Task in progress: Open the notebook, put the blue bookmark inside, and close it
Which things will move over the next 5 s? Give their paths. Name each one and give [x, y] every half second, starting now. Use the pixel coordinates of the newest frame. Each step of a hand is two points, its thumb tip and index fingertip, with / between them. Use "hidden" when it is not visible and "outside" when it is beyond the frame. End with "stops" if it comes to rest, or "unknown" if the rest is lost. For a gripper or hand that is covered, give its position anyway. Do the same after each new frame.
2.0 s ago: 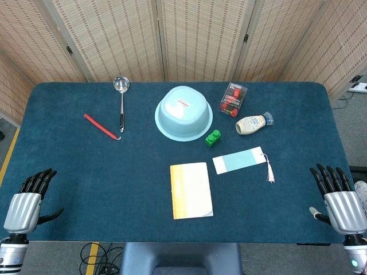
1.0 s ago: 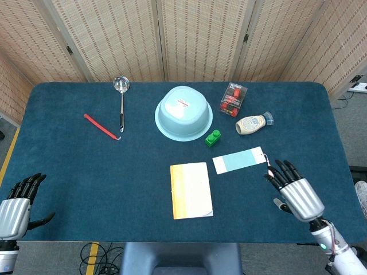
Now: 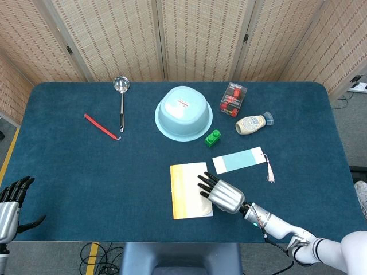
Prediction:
white and yellow notebook: [191, 190] [190, 190] [188, 188] [183, 186] [180, 184] [176, 182] [176, 182] [193, 184] [207, 188] [205, 194] [190, 197]
blue bookmark with pink tassel: [240, 160] [240, 160] [240, 160] [240, 160] [240, 160] [240, 160] [240, 160] [240, 160] [246, 160] stops
left robot hand: [45, 216]/[34, 178] [44, 216]/[33, 179] [44, 217]/[32, 180] [43, 217]/[32, 180] [42, 218]/[31, 182] [42, 219]/[30, 182] [41, 219]/[29, 182] [44, 218]/[33, 181] [47, 219]/[38, 181] [46, 222]/[36, 184] [45, 225]/[35, 187]
right robot hand: [212, 204]/[200, 193] [208, 204]/[195, 194] [204, 205]/[191, 194] [198, 204]/[186, 195] [194, 204]/[182, 194] [187, 202]/[176, 192] [182, 200]/[173, 190] [201, 199]/[193, 189] [213, 202]/[204, 195] [190, 210]/[178, 208] [165, 214]/[154, 216]

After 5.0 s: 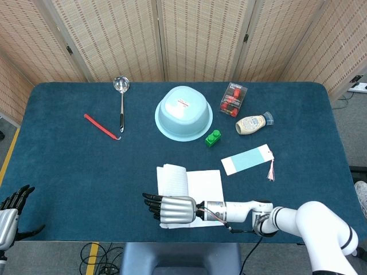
left robot hand: [45, 225]/[35, 187] [44, 227]/[34, 189] [42, 228]/[31, 191] [41, 228]/[30, 191] [44, 226]/[34, 189] [50, 225]/[41, 187] [50, 225]/[42, 187] [49, 226]/[41, 188] [50, 225]/[41, 187] [53, 223]/[44, 186] [55, 223]/[47, 186]
right robot hand: [165, 214]/[154, 216] [154, 209]/[143, 209] [149, 201]/[140, 199] [139, 194]/[120, 188] [162, 190]/[144, 180] [186, 194]/[169, 184] [192, 198]/[176, 191] [189, 199]/[174, 193] [198, 192]/[181, 182] [229, 181]/[213, 164] [252, 173]/[238, 152]

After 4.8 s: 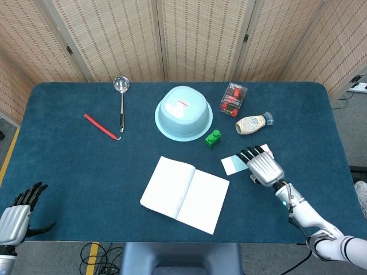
blue bookmark with pink tassel: [248, 159] [248, 159] [248, 159] [248, 159] [248, 159] [244, 160] [220, 177] [199, 193] [196, 197] stops
left robot hand: [56, 223]/[48, 185] [54, 224]/[46, 186] [52, 225]/[44, 188] [51, 226]/[43, 188] [51, 226]/[42, 188] [51, 226]/[42, 188] [51, 227]/[42, 189] stops
right robot hand: [251, 176]/[236, 154] [253, 170]/[241, 150] [250, 167]/[237, 150] [249, 166]/[237, 151] [249, 166]/[238, 151] [245, 167]/[233, 153] [220, 184]/[207, 173] [199, 199]/[186, 192] [196, 203]/[183, 198] stops

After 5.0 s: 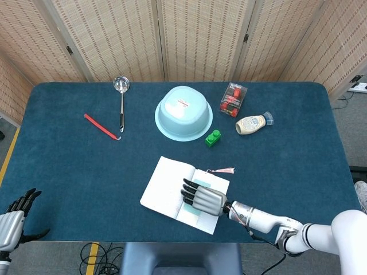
left robot hand: [50, 229]/[42, 191] [50, 230]/[42, 192] [50, 230]/[42, 192] [50, 230]/[42, 192] [54, 224]/[48, 186] [73, 211]/[73, 176] [98, 204]/[108, 173] [118, 203]/[132, 175] [131, 201]/[145, 175] [140, 202]/[154, 176] [147, 205]/[162, 178]
right robot hand: [196, 205]/[183, 199] [194, 206]/[175, 198] [194, 202]/[178, 192] [190, 202]/[173, 192] [198, 196]/[180, 183] [226, 185]/[209, 168] [259, 185]/[241, 159] [270, 188]/[250, 158] [271, 188]/[252, 157] [273, 187]/[255, 157] [275, 185]/[258, 156]

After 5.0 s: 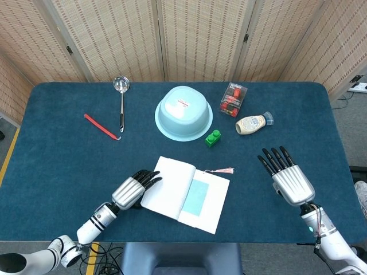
white and yellow notebook: [186, 194] [189, 193] [198, 198] [204, 201] [204, 201] [204, 201] [204, 201] [199, 200] [196, 199] stops
left robot hand: [147, 205]/[162, 178] [157, 210]/[173, 176] [177, 216]/[195, 185] [181, 220]/[202, 191] [161, 215]/[178, 184] [143, 204]/[154, 170] [136, 202]/[145, 167] [133, 200]/[141, 165] [130, 198]/[137, 163] [121, 193]/[125, 158] [94, 190]/[92, 153]
right robot hand: [275, 185]/[258, 156] [277, 180]/[263, 152] [286, 176]/[275, 145] [286, 178]/[275, 147] [264, 188]/[247, 160] [239, 192]/[218, 166] [229, 192]/[206, 169] [218, 188]/[196, 166] [212, 185]/[191, 164] [231, 180]/[212, 155] [279, 184]/[269, 153]

